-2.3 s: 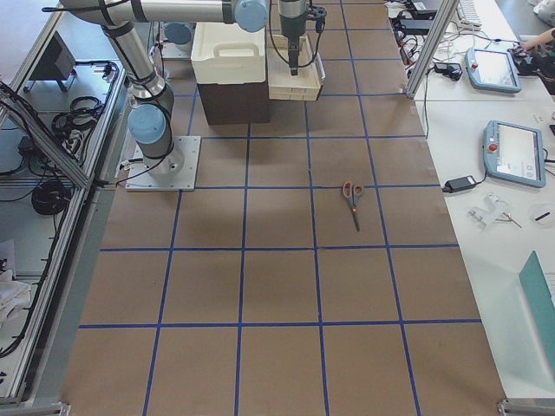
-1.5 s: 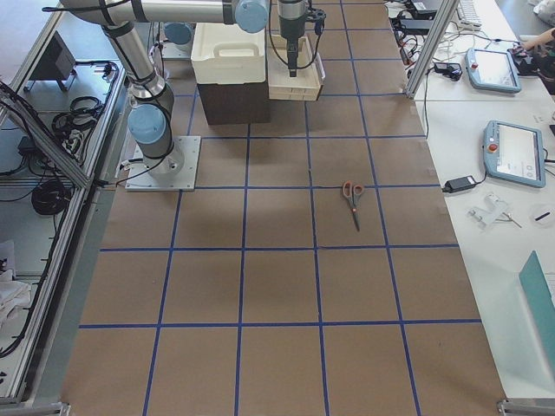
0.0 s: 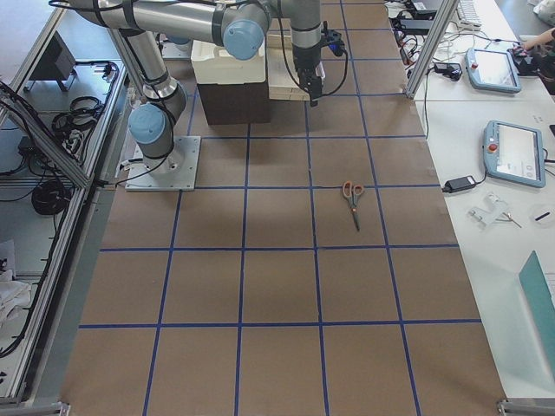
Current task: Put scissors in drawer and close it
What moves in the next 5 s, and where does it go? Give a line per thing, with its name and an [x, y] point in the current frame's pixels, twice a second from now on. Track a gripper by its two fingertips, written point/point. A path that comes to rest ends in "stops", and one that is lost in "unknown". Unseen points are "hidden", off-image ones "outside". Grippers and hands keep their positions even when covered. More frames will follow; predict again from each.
orange-handled scissors: [354, 201] [354, 201] [354, 201] [354, 201] [354, 201] [354, 201] [354, 201] [354, 201] [353, 201] [352, 197] [350, 178]
robot's right gripper: [304, 88]/[314, 105] [312, 126]/[331, 142] [323, 162]/[348, 172] [327, 184]/[353, 188] [334, 196]/[359, 195] [340, 200]/[365, 199] [340, 204]/[365, 203] [341, 206]/[365, 205] [341, 206]/[363, 206] [346, 208]/[355, 207] [349, 203]/[356, 203]

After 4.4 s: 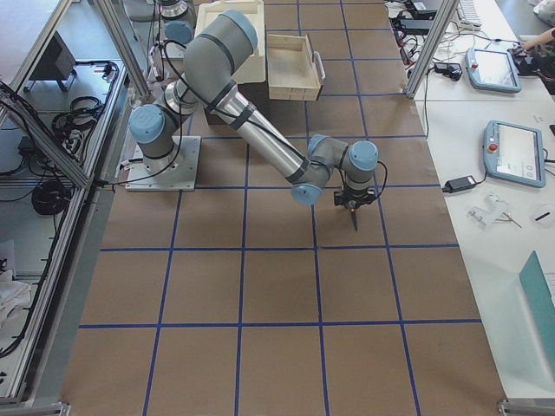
orange-handled scissors: [352, 201] [351, 182] [349, 164] [348, 145] [333, 113] [319, 81] [306, 57] [297, 57] [291, 58] [292, 62] [292, 66]
robot's right gripper: [346, 208]/[357, 207] [348, 206]/[356, 205] [349, 190]/[357, 189] [344, 151]/[352, 150] [331, 108]/[338, 107] [317, 80]/[324, 79] [300, 58]/[307, 57] [290, 56]/[296, 55] [288, 60]/[294, 60] [287, 60]/[294, 60] [286, 47]/[307, 50]

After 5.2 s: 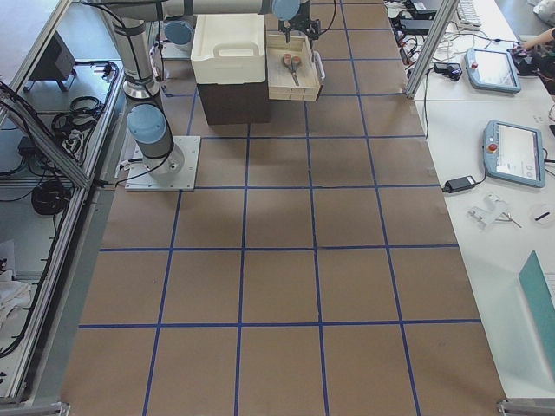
robot's left gripper: outside outside outside outside/[303, 7] [321, 13]/[322, 23] [332, 36]/[337, 47] [333, 54]/[341, 64] [330, 64]/[337, 76] [327, 71]/[333, 83] [321, 77]/[326, 89] [314, 78]/[318, 92]
robot's right gripper: [290, 42]/[311, 48] [307, 52]/[319, 66] [313, 58]/[321, 75] [305, 60]/[312, 76] stops

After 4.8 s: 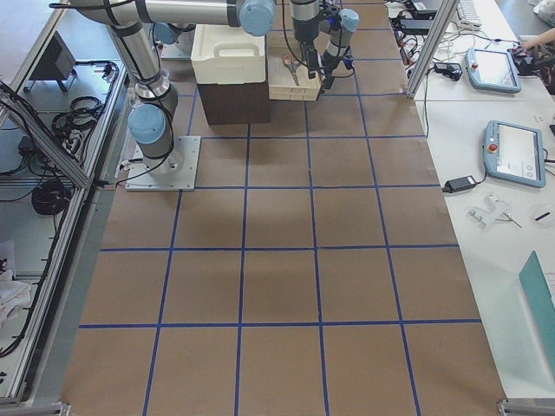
wooden drawer with white handle: [294, 67] [293, 66] [292, 65] [288, 65] [285, 66] [280, 66] [271, 65] [261, 65] [255, 65] [248, 66] [248, 66]
robot's left gripper: [316, 78]/[321, 91] [313, 78]/[317, 92] [313, 75]/[317, 89] [314, 73]/[318, 87] [312, 69]/[317, 82] [310, 62]/[315, 75] [304, 55]/[309, 69] [291, 52]/[295, 67] [289, 51]/[292, 66] [280, 48]/[282, 64] [279, 47]/[282, 63]

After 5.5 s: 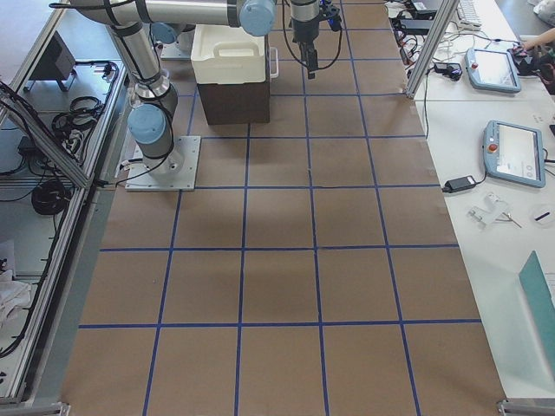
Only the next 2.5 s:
robot's left gripper: [291, 27]/[295, 41] outside/[294, 7] outside outside outside outside

